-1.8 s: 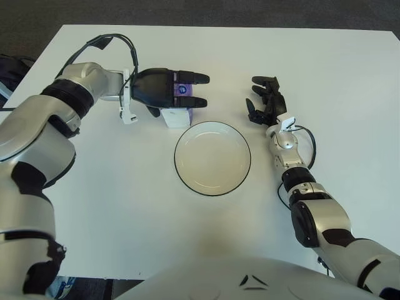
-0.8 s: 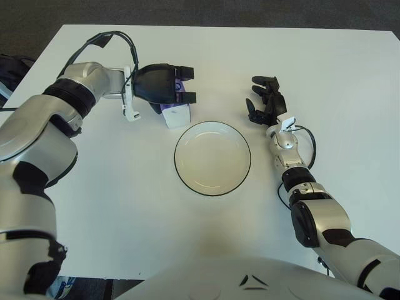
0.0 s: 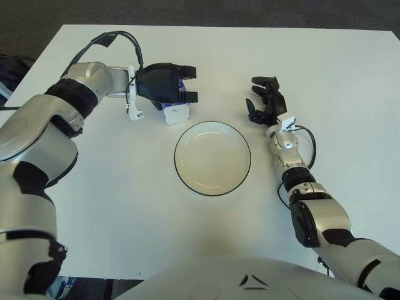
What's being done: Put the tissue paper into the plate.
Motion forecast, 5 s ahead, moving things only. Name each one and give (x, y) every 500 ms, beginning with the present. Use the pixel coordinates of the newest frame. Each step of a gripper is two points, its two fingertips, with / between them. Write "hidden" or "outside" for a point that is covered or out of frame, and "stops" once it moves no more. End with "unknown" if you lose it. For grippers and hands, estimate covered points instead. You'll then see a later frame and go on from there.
purple tissue pack: (174, 99) (174, 98) (178, 85) (182, 71) (186, 58) (187, 51) (191, 59) (197, 77) (203, 95) (205, 107) (203, 116)
left gripper: (161, 110)/(194, 99) (161, 109)/(194, 98) (168, 99)/(198, 82) (175, 89)/(203, 65) (182, 80)/(204, 48) (182, 73)/(201, 38) (184, 81)/(204, 46) (187, 97)/(213, 65) (190, 113)/(222, 84) (191, 123)/(226, 96) (188, 129)/(225, 106)

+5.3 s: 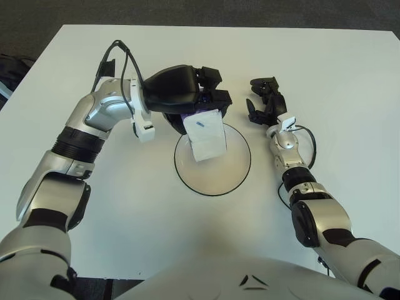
purple tissue pack: (202, 120) (204, 128) (214, 152) stops
left gripper: (186, 133)/(224, 112) (188, 144)/(225, 118) (184, 152)/(238, 119) (181, 152)/(242, 118) (177, 153)/(241, 122) (183, 145)/(238, 102) (184, 104)/(210, 50) (165, 70)/(176, 28) (163, 67)/(169, 31) (165, 75)/(166, 45) (169, 91)/(166, 66)
right gripper: (247, 99)/(251, 82) (248, 99)/(251, 83) (248, 98)/(251, 83) (249, 96)/(249, 91) stops

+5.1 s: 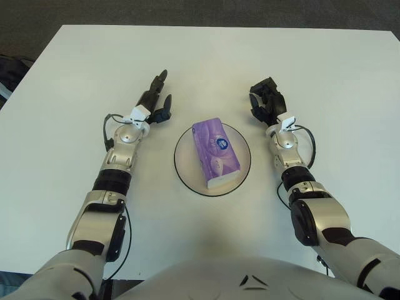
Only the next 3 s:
left gripper: (170, 94)/(166, 70) (172, 100)/(166, 75) (169, 105)/(160, 79) (166, 106)/(156, 79) (164, 107)/(151, 80) stops
right gripper: (251, 94)/(251, 92) (251, 94)/(251, 92) (251, 94)/(251, 92) (256, 92)/(257, 90) (261, 91)/(263, 88) (266, 90)/(270, 84) (271, 89)/(279, 80)

